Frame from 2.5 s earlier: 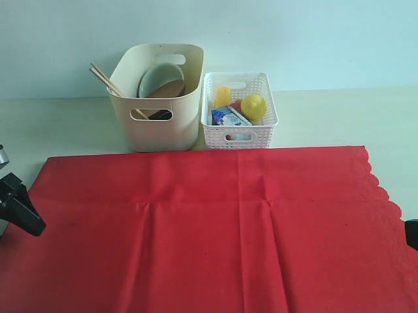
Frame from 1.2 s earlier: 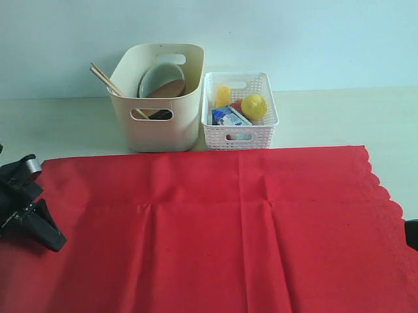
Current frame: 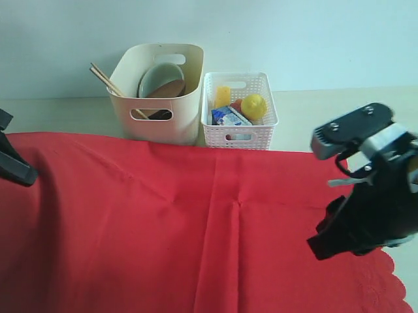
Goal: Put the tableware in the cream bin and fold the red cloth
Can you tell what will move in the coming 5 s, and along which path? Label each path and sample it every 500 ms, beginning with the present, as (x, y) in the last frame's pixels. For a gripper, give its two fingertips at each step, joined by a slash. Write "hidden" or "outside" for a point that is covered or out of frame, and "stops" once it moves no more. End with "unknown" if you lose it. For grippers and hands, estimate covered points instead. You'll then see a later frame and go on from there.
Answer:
red scalloped cloth: (196, 228) (218, 231) (240, 234) (263, 237) (268, 238) (272, 239) (275, 239) (276, 236) stops
robot's left gripper: (53, 182)/(55, 181) (109, 196)/(110, 195) (205, 169)/(207, 169) (271, 195)/(273, 195) (281, 204)/(283, 203) (314, 222)/(319, 223) (314, 226)/(360, 244) (243, 189)/(280, 222) (196, 193)/(236, 206) (213, 225)/(251, 232) (310, 204)/(311, 203)
robot's right gripper: (321, 237)/(346, 222) (300, 265)/(300, 264) (286, 274)/(286, 274) (288, 280)/(288, 280) (379, 196)/(379, 196) (379, 169)/(380, 169) (361, 162)/(361, 162) (364, 147)/(365, 147) (363, 148)/(363, 148) (356, 149)/(356, 149) (355, 151)/(355, 151)

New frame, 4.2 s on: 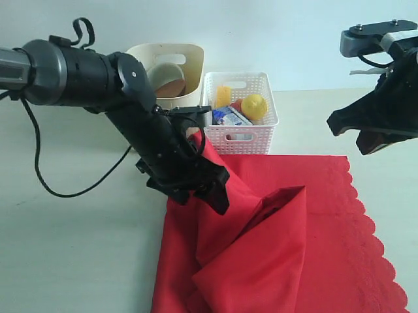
robot's left gripper: (209, 205)/(248, 214) (238, 239)/(275, 240) (319, 159)/(320, 158) (297, 138)/(337, 129) (239, 196)/(259, 211) (225, 238)/(225, 238) (227, 282)/(228, 282) outside outside (216, 220)/(216, 221) (217, 195)/(217, 195)
robot's right gripper: (361, 148)/(361, 148) (354, 149)/(354, 149) (355, 152)/(355, 151) (347, 153)/(347, 153) (314, 167)/(315, 167) (304, 214)/(304, 214) (307, 247)/(307, 247) (316, 272)/(316, 272) (335, 275)/(335, 275) (330, 208)/(330, 208) (323, 194)/(323, 194)

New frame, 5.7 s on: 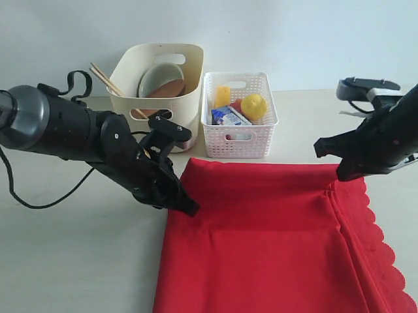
red scalloped cloth: (280, 240) (280, 239) (280, 239) (282, 239) (282, 237) (282, 236) (282, 236) (282, 236) (283, 235) (283, 235) (300, 232)
robot's left gripper: (198, 206)/(199, 206) (184, 158)/(185, 158) (204, 164)/(205, 164) (219, 179)/(219, 180) (224, 154)/(224, 154) (181, 144)/(182, 145) (105, 111)/(106, 112) outside outside outside outside
robot's right gripper: (340, 177)/(340, 177) (334, 209)/(371, 213) (309, 166)/(341, 169) (307, 172)/(338, 174) (320, 140)/(354, 140) (344, 212)/(393, 213) (340, 257)/(399, 260) (329, 260)/(384, 263) (328, 257)/(383, 260) (338, 265)/(382, 266) (382, 253)/(385, 253)

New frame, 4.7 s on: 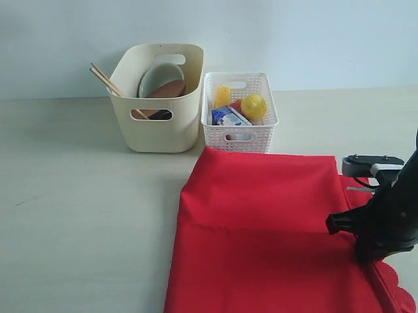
red scalloped cloth: (283, 235) (319, 230) (352, 224) (364, 217) (367, 211) (363, 207) (362, 207) (362, 207) (359, 194) (355, 174) (354, 168)
robot's right gripper: (364, 265)/(374, 265) (413, 244)/(416, 244) outside outside outside outside (398, 174)/(407, 175) (375, 190)/(375, 190) (362, 173)/(362, 173) (367, 146)/(368, 146) (396, 164)/(396, 164)

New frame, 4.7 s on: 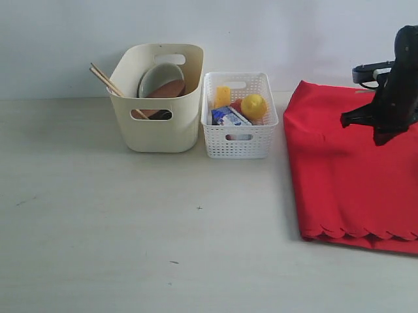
red scalloped cloth: (354, 168) (354, 164) (351, 150) (346, 144) stops
robot's right gripper: (380, 143)/(380, 143) (401, 161)/(401, 161) (382, 141)/(383, 141) (364, 141)/(365, 141) (341, 141)/(341, 141) (350, 126)/(350, 126) (399, 91)/(400, 91) outside outside outside outside

